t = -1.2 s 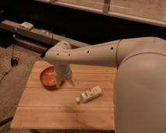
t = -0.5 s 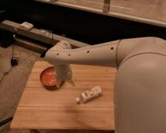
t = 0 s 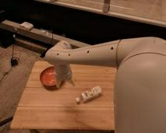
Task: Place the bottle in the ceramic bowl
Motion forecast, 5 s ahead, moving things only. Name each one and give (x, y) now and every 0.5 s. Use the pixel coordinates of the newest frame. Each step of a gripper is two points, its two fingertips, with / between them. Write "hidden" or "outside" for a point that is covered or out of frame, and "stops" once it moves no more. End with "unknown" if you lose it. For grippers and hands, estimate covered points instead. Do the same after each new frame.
clear plastic bottle with white label: (89, 95) (89, 95) (89, 95) (89, 95) (89, 95) (89, 95) (90, 96) (92, 97) (94, 99) stops
robot's right gripper: (58, 87)/(75, 86) (58, 87)/(75, 86) (58, 87)/(75, 86) (65, 88)/(80, 88) (71, 88)/(86, 90) (70, 87)/(84, 89) (69, 88)/(82, 89) (70, 91)/(84, 93) (74, 95)/(88, 98) (75, 91)/(89, 95) (83, 92)/(97, 97)

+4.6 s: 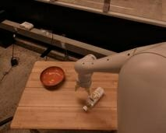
clear plastic bottle with white label: (94, 99) (94, 99) (94, 99) (94, 99) (86, 93) (75, 85) (65, 79) hidden hidden hidden hidden
robot's right gripper: (76, 91)/(90, 95) (84, 93)/(98, 98) (88, 96)/(101, 102) (91, 98)/(98, 101) (91, 95)/(92, 96) (77, 87)/(78, 87) (65, 80)/(66, 79) (57, 75)/(59, 74) (48, 75)/(59, 71) (46, 77)/(61, 70) (46, 77)/(61, 71)

